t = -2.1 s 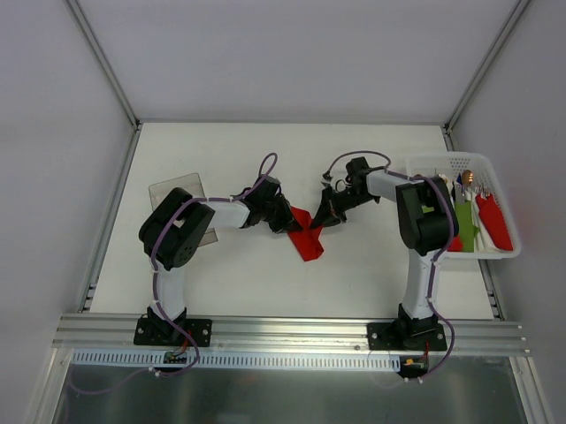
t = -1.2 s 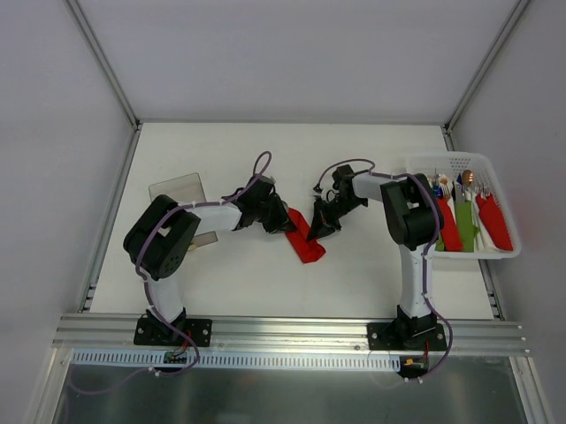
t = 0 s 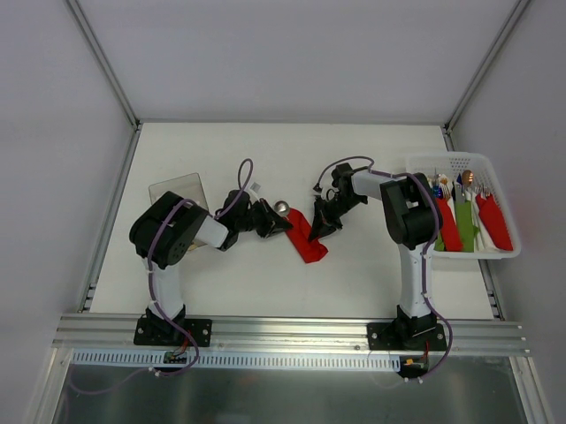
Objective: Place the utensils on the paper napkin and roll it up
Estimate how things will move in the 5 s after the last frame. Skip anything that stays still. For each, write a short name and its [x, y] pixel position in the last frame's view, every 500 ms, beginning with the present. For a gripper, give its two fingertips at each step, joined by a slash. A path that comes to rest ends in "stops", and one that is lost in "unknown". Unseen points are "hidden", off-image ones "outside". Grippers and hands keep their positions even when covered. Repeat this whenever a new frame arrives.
robot's left gripper: [292, 226]/[292, 225] [291, 228]/[292, 228] [291, 228]/[292, 228] [291, 229]/[291, 228] [290, 228]/[290, 228] [276, 217]/[277, 217] [288, 224]/[288, 224] [293, 233]/[293, 232] [294, 233]/[294, 233] [294, 233]/[294, 233] [294, 224]/[294, 223]
robot's right gripper: [310, 241]/[310, 241] [309, 240]/[309, 240] [297, 234]/[297, 234] [292, 244]/[292, 244] [289, 245]/[293, 247] [286, 240]/[295, 247] [287, 241]/[295, 247] [290, 244]/[294, 247] [297, 240]/[299, 241] [309, 251]/[310, 252] [312, 258]/[313, 258]

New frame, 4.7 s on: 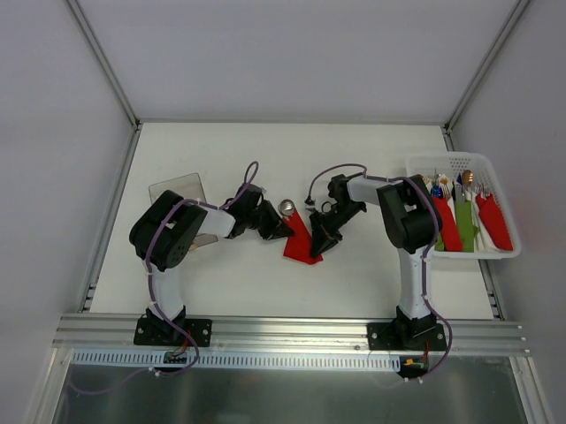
robot's left gripper: [294, 233]/[294, 233] [297, 219]/[298, 218] [297, 241]/[298, 240] [297, 242]/[298, 242] [297, 242]/[298, 242] [293, 241]/[297, 239] [285, 228]/[292, 225] [287, 231]/[294, 227] [291, 232]/[298, 228] [294, 232]/[294, 232] [293, 231]/[294, 231]

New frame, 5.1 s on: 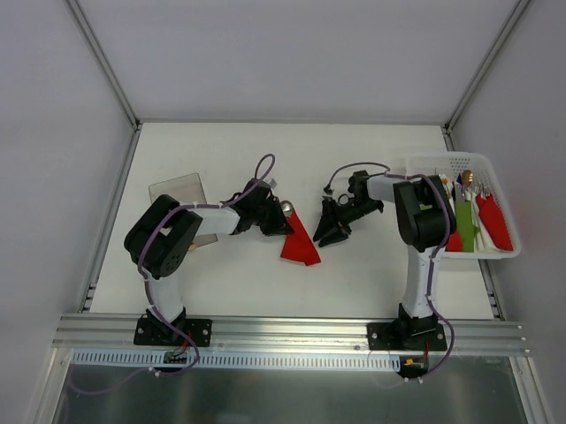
red paper napkin: [299, 241] [294, 242] [294, 244] [293, 229] [291, 217] [285, 209] [276, 203] [270, 207] [266, 209] stops
silver spoon: [299, 231] [296, 231] [295, 232] [297, 219] [297, 206] [292, 197] [284, 190] [276, 194] [273, 195] stops
silver fork: hidden hidden [293, 232] [294, 219] [294, 206] [289, 197] [280, 190] [272, 194] [269, 195] [268, 192] [268, 191]
robot's left gripper: [292, 231]/[293, 231] [290, 229]/[291, 229] [292, 227]/[292, 227] [296, 216]/[296, 216] [293, 202]/[293, 202] [287, 191]/[288, 191] [278, 185]/[278, 186] [271, 189]/[272, 189] [268, 192]/[268, 192] [266, 187]/[266, 187] [264, 187]/[264, 187]
robot's right gripper: [314, 240]/[319, 245] [316, 229]/[322, 235] [312, 225]/[317, 233] [314, 224]/[315, 231] [315, 219]/[310, 214] [303, 206]/[296, 197] [291, 201]/[283, 191] [278, 199]/[266, 188] [271, 201]/[262, 194] [268, 204]/[259, 197] [264, 201]/[263, 200]

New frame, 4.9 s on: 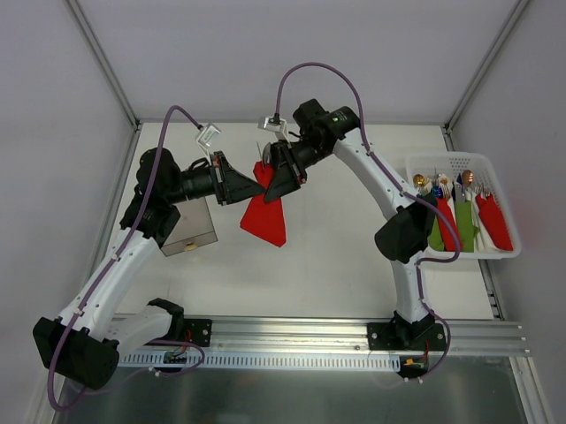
red paper napkin: [264, 208] [264, 208] [262, 172] [262, 166] [263, 178] [261, 179] [259, 179] [258, 177] [256, 174] stops
silver spoon: [272, 192] [273, 191] [273, 158] [272, 154] [271, 166] [267, 168] [265, 168] [264, 165] stops
silver fork: [268, 191] [268, 190] [269, 157] [269, 153] [267, 165] [264, 167] [262, 167] [261, 164] [260, 162] stops
robot's left gripper: [265, 187]/[265, 187] [243, 172]/[250, 177] [210, 160]/[223, 158] [224, 172]/[234, 175] [243, 184]/[258, 190] [246, 185]/[262, 192] [254, 183]/[268, 190] [257, 185]/[267, 189] [262, 187]/[266, 189] stops
robot's right gripper: [265, 201]/[262, 200] [264, 200]/[263, 200] [256, 163]/[256, 164] [263, 169]/[264, 169] [263, 171]/[264, 172] [258, 173]/[258, 173] [255, 172]/[256, 172] [253, 168]/[253, 168] [252, 167]/[253, 167] [251, 164]/[252, 167] [259, 163]/[264, 170]

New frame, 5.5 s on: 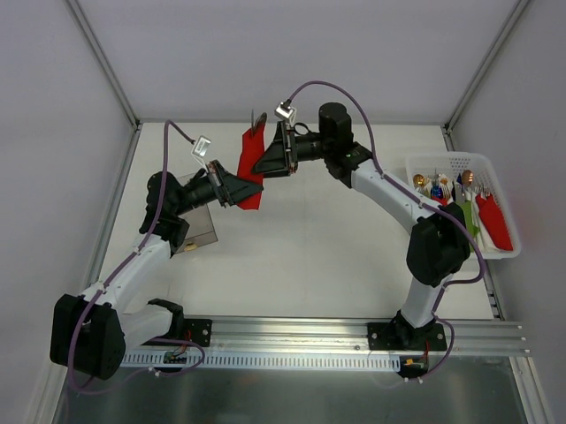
red paper napkin: [251, 168] [251, 167] [250, 166] [249, 165] [249, 165] [262, 169] [293, 174] [375, 178] [436, 187] [441, 207] [441, 219]
silver spoon: [256, 159] [255, 158] [254, 157] [253, 156] [253, 156] [267, 159] [298, 165] [379, 170] [439, 178] [443, 198] [441, 211]
silver fork: [251, 157] [250, 156] [249, 155] [249, 155] [249, 155] [262, 158] [293, 165] [375, 169] [434, 177] [439, 198] hidden
robot's left gripper: [261, 184]/[262, 185] [260, 182]/[261, 183] [260, 181]/[261, 182] [260, 182]/[261, 182] [260, 181]/[260, 181] [247, 177]/[255, 180] [235, 181]/[245, 185] [245, 186]/[258, 191] [257, 193]/[270, 198] [261, 194]/[274, 197] [262, 195]/[276, 197]
robot's right gripper: [251, 171]/[254, 176] [245, 174]/[248, 179] [243, 174]/[248, 181] [244, 177]/[246, 179] [245, 175]/[245, 175] [253, 175]/[254, 175] [287, 184]/[288, 184] [373, 184]/[374, 184] [466, 193]/[468, 193] [444, 219]/[445, 218] [433, 229]/[435, 229]

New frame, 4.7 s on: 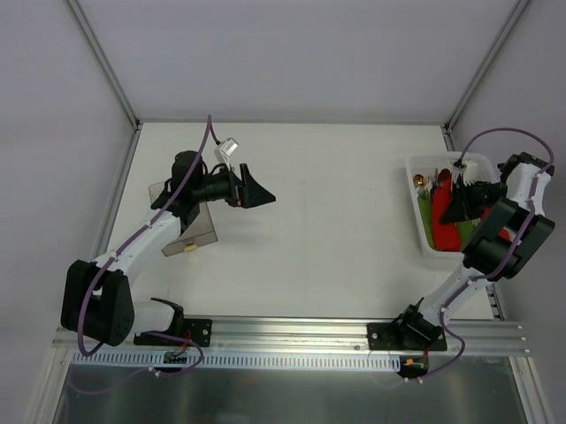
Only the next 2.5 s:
silver spoon: [445, 206] [438, 214] stops
robot's left gripper: [261, 194]/[275, 197] [262, 195]/[276, 197] [262, 196]/[276, 198] [261, 195]/[276, 197] [250, 199]/[269, 200] [226, 194]/[250, 192]
robot's right gripper: [441, 222]/[443, 221] [431, 230]/[432, 230] [429, 230]/[431, 230] [437, 219]/[445, 220] [450, 203]/[470, 200] [373, 196]/[392, 189]

